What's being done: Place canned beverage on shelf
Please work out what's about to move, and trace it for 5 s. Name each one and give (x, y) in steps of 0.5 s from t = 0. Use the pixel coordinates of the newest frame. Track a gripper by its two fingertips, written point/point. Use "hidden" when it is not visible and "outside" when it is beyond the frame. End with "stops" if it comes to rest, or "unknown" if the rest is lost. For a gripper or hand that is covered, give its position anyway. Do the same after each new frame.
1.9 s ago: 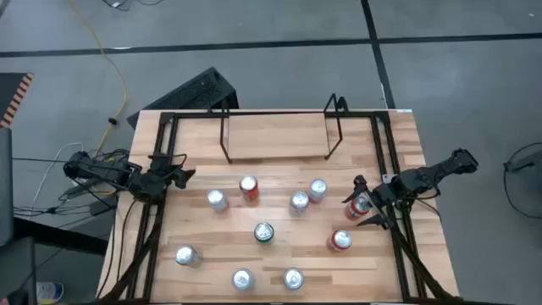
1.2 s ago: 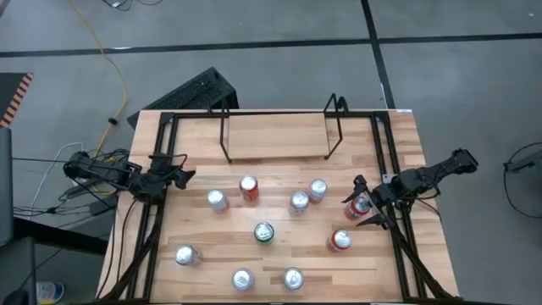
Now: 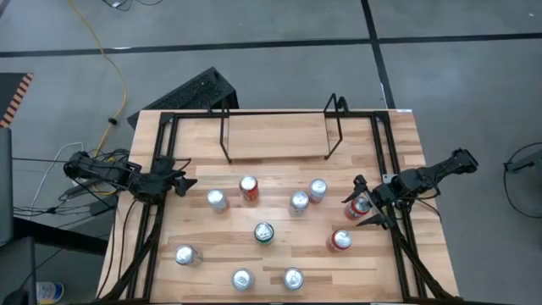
robot's left gripper: (188, 172)/(198, 180) (184, 160)/(196, 168) (167, 138)/(180, 139) (156, 132)/(170, 131) (166, 126)/(181, 134) (182, 133)/(190, 152) (182, 134)/(190, 155) (187, 132)/(196, 156) (196, 135)/(206, 159) (201, 133)/(209, 157) (212, 135)/(222, 155)
robot's right gripper: (356, 224)/(343, 204) (356, 224)/(343, 204) (356, 224)/(343, 204) (356, 224)/(343, 204) (356, 223)/(343, 205) (363, 204)/(354, 180) (372, 194)/(369, 167) (359, 171)/(362, 149) (361, 176)/(360, 154) (360, 153)/(367, 137) (377, 121)/(396, 115)

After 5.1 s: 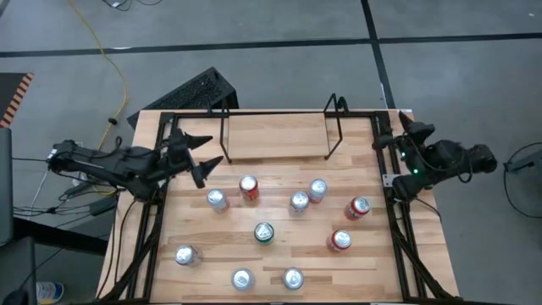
robot's left gripper: (213, 136)/(224, 155) (216, 139)/(224, 152) (211, 132)/(222, 141) (223, 138)/(234, 147) (218, 130)/(231, 136) (221, 127)/(234, 135) (230, 128)/(239, 136) (221, 128)/(223, 145) (215, 149)/(221, 167) (212, 170)/(215, 191) (217, 178)/(218, 200)
robot's right gripper: (380, 117)/(397, 113) (378, 109)/(384, 108) (389, 97)/(389, 97) (364, 115)/(364, 115) (353, 117)/(353, 117) (341, 119)/(341, 119) (335, 106)/(335, 106) (333, 130)/(337, 125) (331, 152)/(338, 140) (313, 152)/(321, 140) (305, 163)/(311, 150)

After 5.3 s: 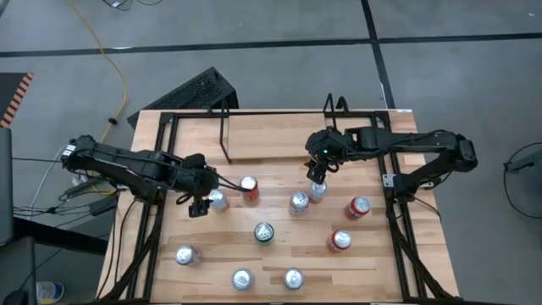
robot's left gripper: (212, 178)/(214, 200) (219, 186)/(218, 208) (221, 188)/(220, 209) (220, 187)/(220, 208) (220, 186)/(220, 207) (222, 188)/(222, 208) (222, 189)/(221, 209) (220, 188)/(220, 208) (219, 189)/(219, 209) (219, 192)/(219, 207) (214, 187)/(222, 198)

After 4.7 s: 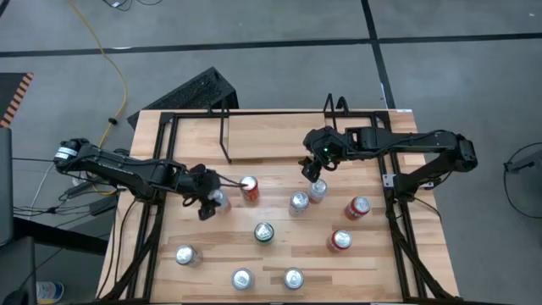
silver and pink beverage can: (219, 201) (221, 197) (213, 195) (213, 185) (219, 174) (227, 163) (233, 151) (238, 136) (243, 121) (246, 109) (243, 110)
robot's left gripper: (217, 189)/(221, 202) (211, 186)/(220, 195) (205, 183)/(216, 189) (201, 173)/(214, 176) (206, 163)/(219, 166) (214, 153)/(226, 155) (220, 140)/(231, 142) (226, 118)/(238, 119) (229, 103)/(242, 105) (233, 103)/(248, 104) (230, 102)/(245, 101)
robot's right gripper: (298, 162)/(305, 150) (297, 161)/(304, 149) (293, 157)/(301, 145) (286, 153)/(293, 140) (283, 149)/(290, 136) (283, 149)/(290, 136) (283, 147)/(290, 134) stops

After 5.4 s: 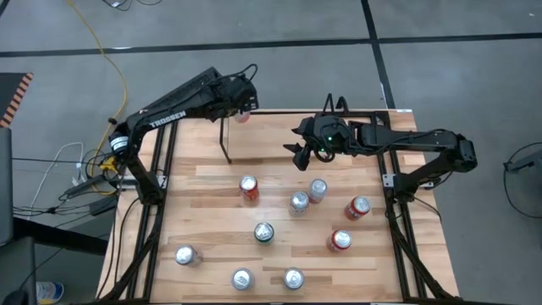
robot's left gripper: (230, 103)/(244, 101) (232, 107)/(246, 103) (230, 105)/(243, 100) (234, 111)/(248, 107) (233, 110)/(246, 106) (231, 109)/(245, 105) (234, 112)/(248, 110) (233, 112)/(250, 111) (235, 111)/(252, 111) (237, 111)/(253, 112) (237, 111)/(253, 115)

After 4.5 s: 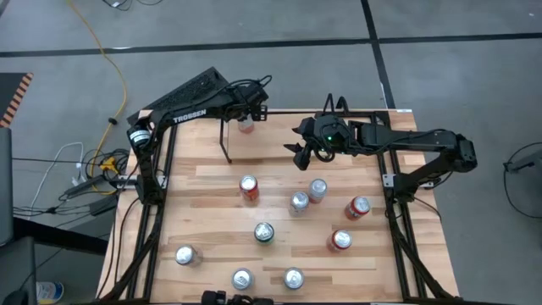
robot's left gripper: (237, 111)/(253, 112) (237, 111)/(253, 115) (235, 109)/(253, 114) (238, 109)/(256, 113) (245, 96)/(262, 101) (236, 91)/(254, 100) (208, 86)/(226, 94) (203, 85)/(222, 96) (202, 85)/(221, 96) (203, 89)/(222, 101) (204, 89)/(222, 102)
robot's right gripper: (285, 144)/(292, 131) (284, 145)/(291, 132) (284, 146)/(291, 133) (284, 146)/(291, 133) (284, 145)/(291, 132) (265, 140)/(272, 128) (257, 122)/(260, 118) (256, 119)/(256, 119) (256, 115)/(256, 115) (252, 120)/(254, 117) (245, 112)/(256, 99)

